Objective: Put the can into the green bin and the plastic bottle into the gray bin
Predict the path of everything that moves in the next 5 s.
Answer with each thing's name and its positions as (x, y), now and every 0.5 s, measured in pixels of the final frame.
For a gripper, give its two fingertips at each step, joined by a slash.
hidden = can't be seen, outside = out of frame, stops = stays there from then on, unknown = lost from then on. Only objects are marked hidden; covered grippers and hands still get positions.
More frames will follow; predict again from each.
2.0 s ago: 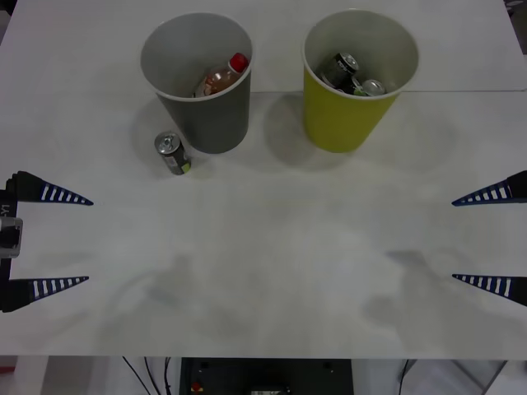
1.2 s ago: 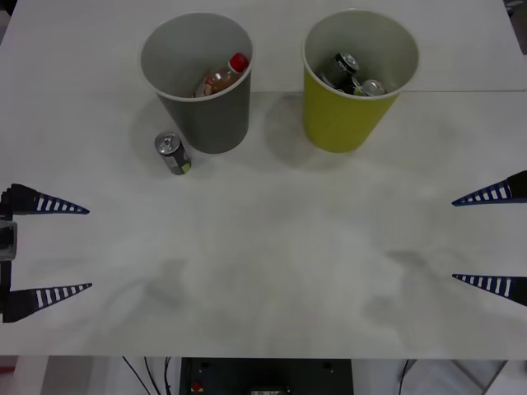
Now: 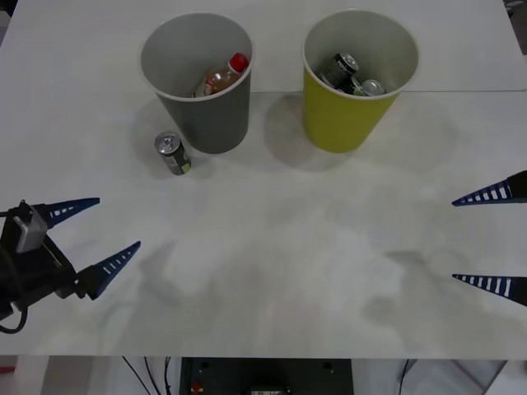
black can with lime-green label: (173, 153) (173, 153) (173, 153) (173, 153) (173, 153) (173, 153) (173, 153) (173, 153) (174, 154) (175, 158) (174, 164)
robot's left gripper: (136, 245)/(98, 205) (151, 227)/(109, 196) (162, 218)/(120, 192) (163, 206)/(123, 183) (171, 192)/(132, 172) (179, 176)/(141, 157) (189, 167)/(152, 148) (195, 162)/(158, 143) (189, 158)/(168, 147) (182, 155)/(180, 154) (180, 160)/(179, 159)

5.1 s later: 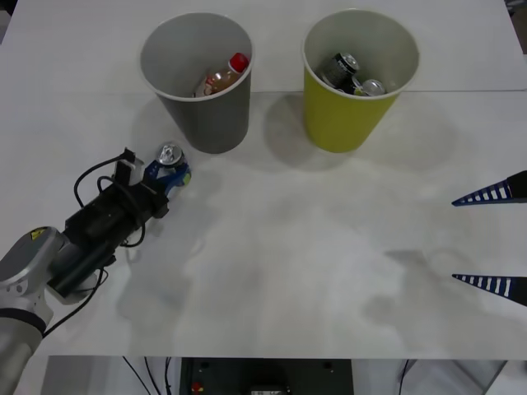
black can with lime-green label: (174, 165) (168, 180) (169, 185) (183, 168) (202, 134) (244, 96) (287, 53) (327, 12) (353, 5) (350, 33) (347, 62)
robot's left gripper: (178, 163)/(177, 162) (173, 180)/(171, 179) (173, 187)/(172, 186) (188, 171)/(186, 170) (204, 136)/(203, 134) (249, 101)/(248, 100) (290, 54)/(289, 53) (334, 3)/(332, 1) outside (375, 4)/outside (366, 11)/outside

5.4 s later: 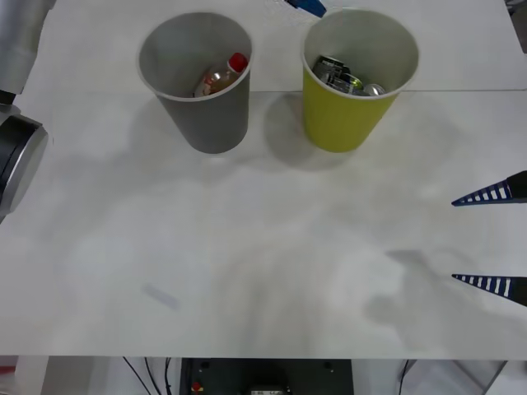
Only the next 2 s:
robot's left gripper: (314, 4)/outside (255, 54)/(221, 5) (198, 124)/(171, 67) (148, 197)/(133, 131) (113, 245)/(107, 175)

